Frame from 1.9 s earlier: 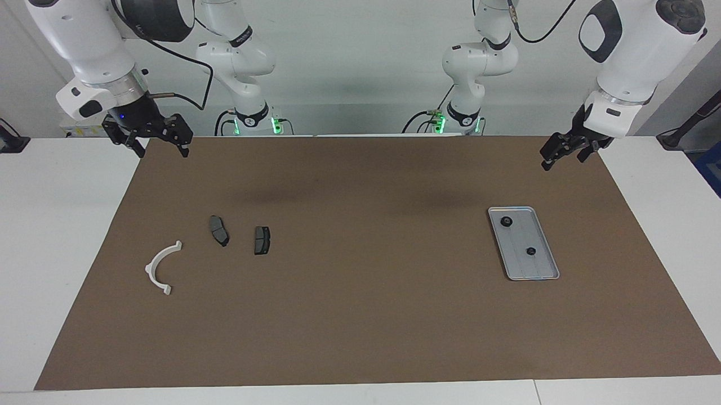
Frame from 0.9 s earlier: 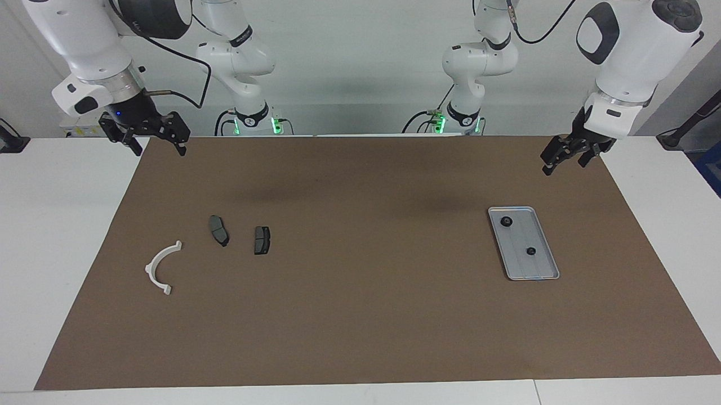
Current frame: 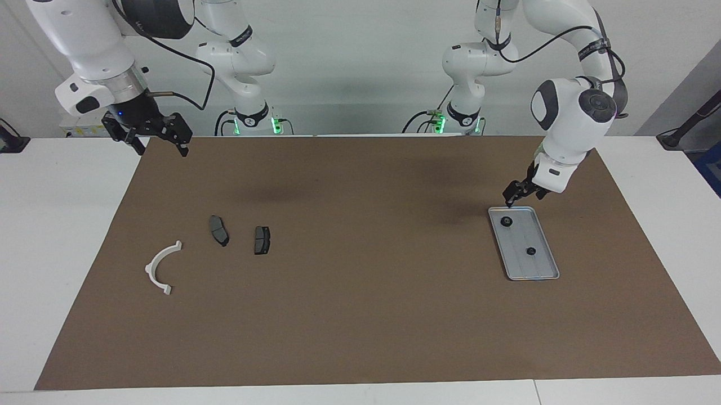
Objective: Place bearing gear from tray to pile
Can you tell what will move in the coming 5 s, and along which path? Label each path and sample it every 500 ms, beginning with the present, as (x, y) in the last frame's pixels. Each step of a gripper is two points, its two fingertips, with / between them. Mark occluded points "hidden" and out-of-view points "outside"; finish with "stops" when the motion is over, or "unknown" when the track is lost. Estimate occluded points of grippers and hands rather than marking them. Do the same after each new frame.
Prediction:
larger black bearing gear: (506, 222) (506, 222) (506, 222) (506, 222) (506, 222) (506, 222) (507, 222) (460, 220) (391, 226) (365, 243) (365, 247)
robot's left gripper: (511, 206)/(538, 198) (509, 211)/(530, 204) (504, 220)/(524, 213) (499, 224)/(519, 218) (499, 225)/(518, 219) (502, 225)/(511, 223) (504, 226)/(513, 223) (463, 225)/(472, 220) (388, 227)/(396, 222) (361, 248)/(370, 242) (363, 252)/(372, 246)
robot's right gripper: (143, 152)/(183, 153) (143, 152)/(183, 153) (144, 153)/(184, 154) (144, 153)/(184, 154) (144, 153)/(184, 154) (144, 154)/(184, 154) (143, 155)/(183, 156) (143, 156)/(183, 157) (136, 169)/(177, 169) (147, 191)/(187, 191) (186, 197)/(225, 195)

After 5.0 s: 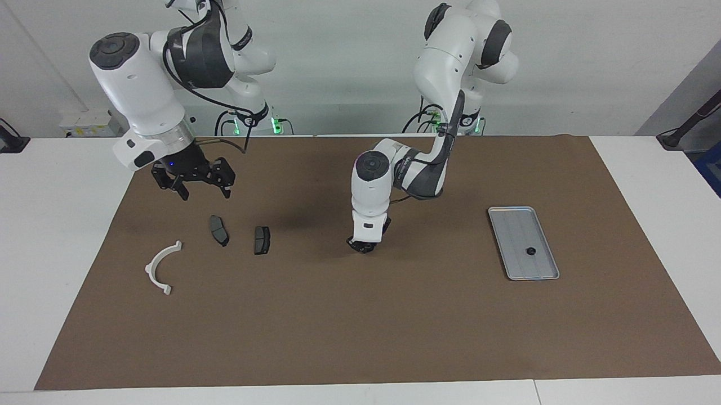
robot's left gripper: (363, 252)/(372, 246) (365, 253)/(377, 245) (408, 259)/(431, 239) (486, 253)/(514, 242) (519, 256)/(544, 249) (522, 254)/(543, 250) (524, 252)/(542, 249) (524, 252)/(542, 249) (525, 253)/(540, 250) stops
robot's right gripper: (188, 197)/(227, 196) (195, 205)/(233, 204) (203, 211)/(240, 209) (276, 229)/(310, 230) (334, 246)/(366, 246) (354, 247)/(386, 245) (355, 250)/(386, 248) (355, 249)/(386, 247) (355, 246)/(385, 244) (363, 246)/(378, 245) (366, 247)/(377, 246)

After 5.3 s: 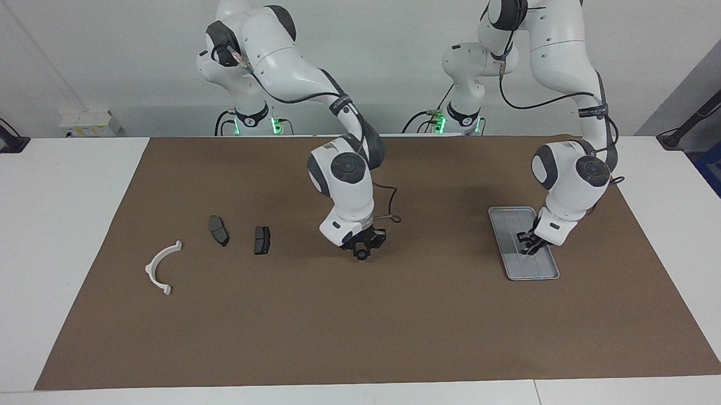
larger black bearing gear: (362, 254) (275, 271) (200, 272) (188, 267) (190, 267) (191, 268) (194, 270) stops
smaller black bearing gear: (530, 251) (514, 251) (450, 243) (383, 235) (366, 246) (368, 249) stops
robot's left gripper: (526, 253)/(535, 251) (521, 254)/(528, 252) (447, 246)/(454, 243) (373, 236)/(379, 233) (364, 251)/(370, 247) (365, 253)/(372, 249) (367, 253)/(374, 249) (370, 260)/(386, 250) (421, 250)/(444, 231) (499, 202)/(525, 184) (542, 154)/(572, 142)
robot's right gripper: (355, 255)/(366, 254) (276, 274)/(289, 272) (189, 271)/(202, 268) (184, 267)/(197, 265) (186, 266)/(198, 264) (185, 268)/(198, 265) (189, 271)/(201, 268) (189, 271)/(203, 268) (181, 270)/(209, 265) (221, 247)/(251, 244) (299, 219)/(328, 218)

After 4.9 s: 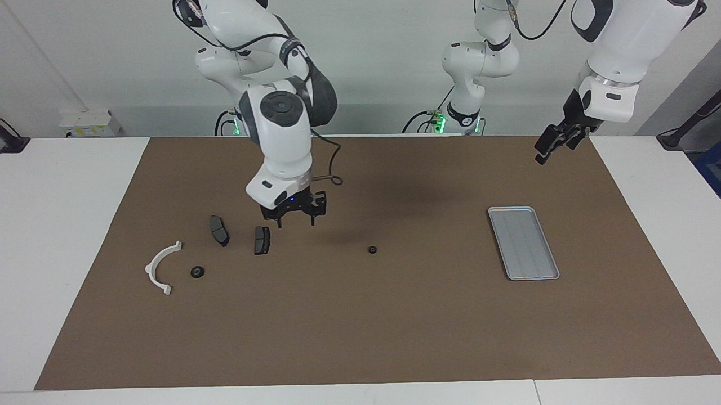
robot's left gripper: (542, 160)/(571, 146) (546, 148)/(578, 138) (545, 152)/(576, 142) (543, 152)/(574, 142) (536, 151)/(566, 143) stops
robot's right gripper: (282, 225)/(312, 222) (330, 222)/(358, 222) (363, 247)/(391, 245) (359, 251)/(383, 250) (354, 249)/(380, 247) (361, 247)/(386, 245) (360, 249)/(386, 247) (361, 250)/(384, 248) (361, 251)/(383, 249) (365, 248)/(387, 246) (374, 248)/(380, 247)

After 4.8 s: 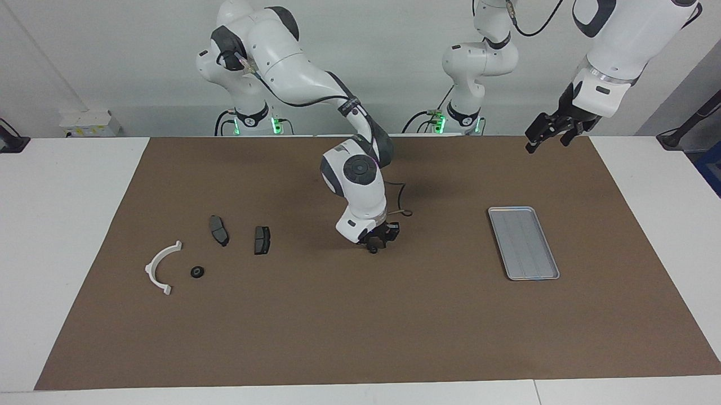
smaller black bearing gear: (373, 250) (376, 251) (352, 260) (326, 271) (293, 276) (249, 274) (222, 270) (229, 267) stops
robot's right gripper: (369, 248)/(384, 246) (374, 248)/(379, 247) (373, 249)/(378, 249) (349, 262)/(354, 261) (286, 273)/(292, 272) (243, 274)/(249, 273) (219, 264)/(225, 263) (227, 263)/(232, 262) (225, 263)/(240, 260) (206, 256)/(241, 251) (161, 201)/(202, 199)

